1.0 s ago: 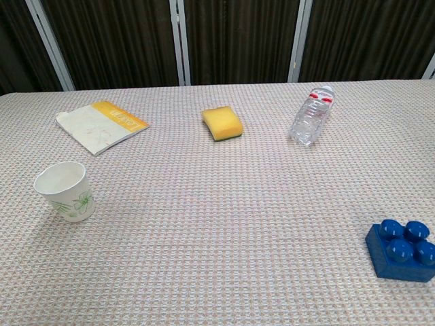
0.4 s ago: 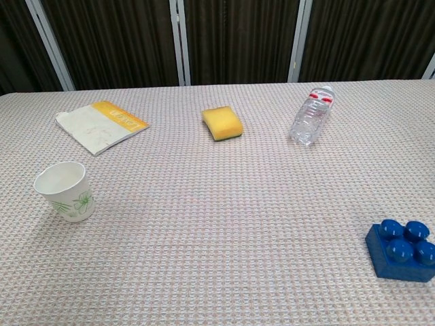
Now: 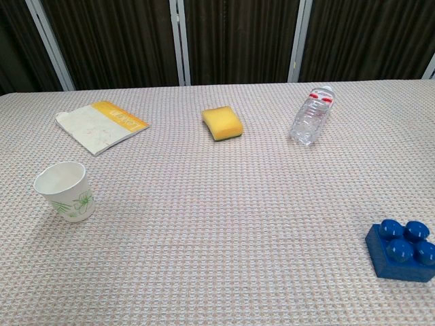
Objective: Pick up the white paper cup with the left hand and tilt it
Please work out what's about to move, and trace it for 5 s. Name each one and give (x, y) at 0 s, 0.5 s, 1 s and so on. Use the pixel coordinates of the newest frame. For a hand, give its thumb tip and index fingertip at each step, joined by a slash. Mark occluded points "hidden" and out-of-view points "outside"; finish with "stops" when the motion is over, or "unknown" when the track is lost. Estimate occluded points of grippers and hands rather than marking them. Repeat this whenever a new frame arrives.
white paper cup: (67, 192) (67, 192) (67, 192) (69, 190) (67, 192) (76, 188) (111, 174) (115, 184) (104, 184) stops
five-fingered robot hand: outside (0, 173)/(10, 123) (37, 208)/(67, 164) (53, 204)/(80, 158) (52, 198)/(78, 152) (73, 202)/(93, 165) (104, 181)/(114, 154) (111, 192)/(122, 164) (106, 188)/(125, 151) (107, 196)/(130, 163) (111, 206)/(133, 174)

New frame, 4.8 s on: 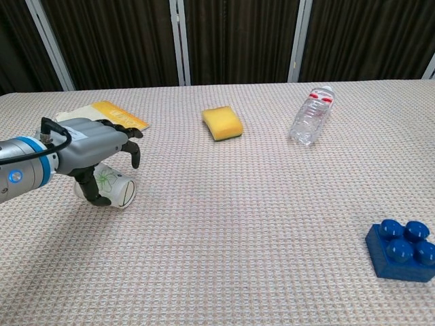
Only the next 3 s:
white paper cup: (104, 184) (103, 188) (123, 175) (140, 169) (139, 186) (133, 191) (127, 188)
five-fingered robot hand: (111, 202)/(135, 168) (111, 211)/(130, 183) (137, 188)/(147, 159) (156, 172)/(159, 144) (146, 183)/(148, 158) (116, 183)/(122, 139) (88, 173)/(97, 103)

